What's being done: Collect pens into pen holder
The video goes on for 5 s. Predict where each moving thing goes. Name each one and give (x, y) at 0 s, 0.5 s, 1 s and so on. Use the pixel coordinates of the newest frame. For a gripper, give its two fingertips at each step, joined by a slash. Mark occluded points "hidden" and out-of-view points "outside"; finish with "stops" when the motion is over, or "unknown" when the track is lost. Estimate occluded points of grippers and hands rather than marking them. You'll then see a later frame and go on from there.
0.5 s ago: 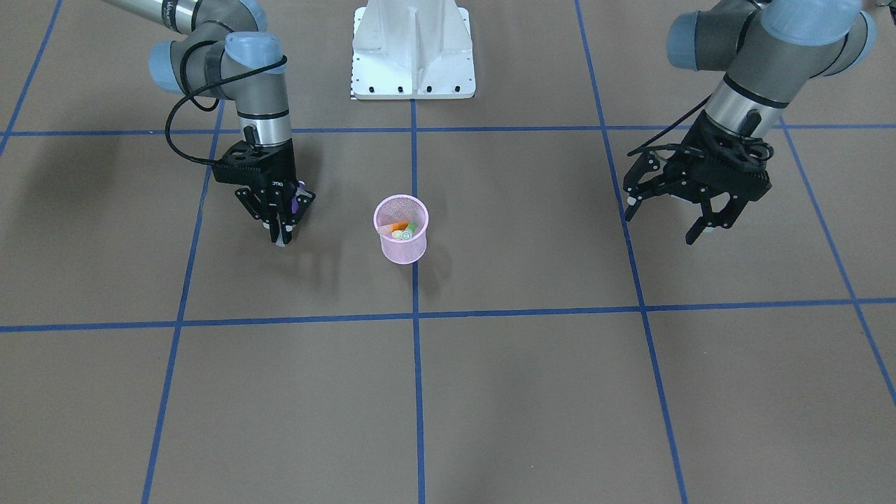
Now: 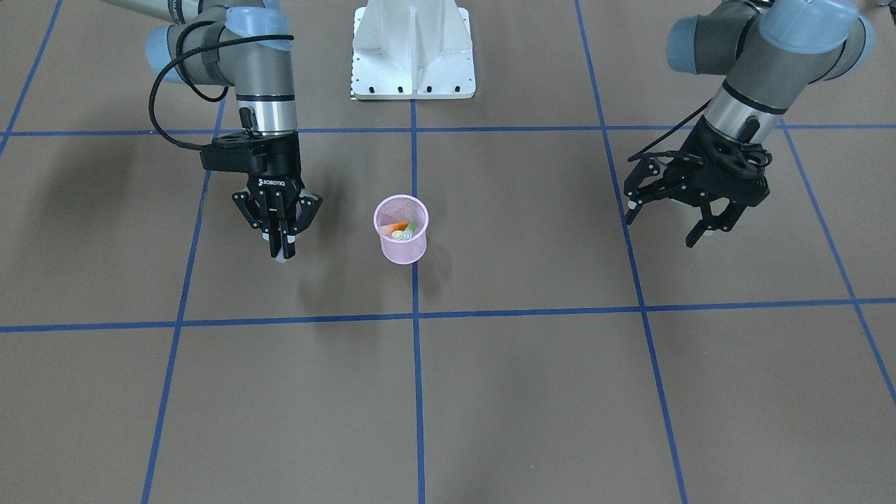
purple pen: (293, 228) (320, 227) (346, 225) (364, 225) (382, 224) (393, 224) stops
robot's left gripper: (685, 244)/(629, 223) (686, 252)/(631, 233) (687, 255)/(633, 236) (689, 258)/(635, 240) (689, 258)/(635, 240) (689, 258)/(635, 240) (693, 256)/(638, 238) (747, 240)/(691, 223) outside/(842, 191) outside outside
robot's right gripper: (288, 259)/(279, 258) (308, 257)/(297, 256) (336, 249)/(325, 248) (366, 245)/(355, 245) (376, 235)/(364, 235) (390, 232)/(351, 231) (364, 270)/(307, 263) (274, 301)/(210, 297) (122, 293)/(50, 303) outside outside

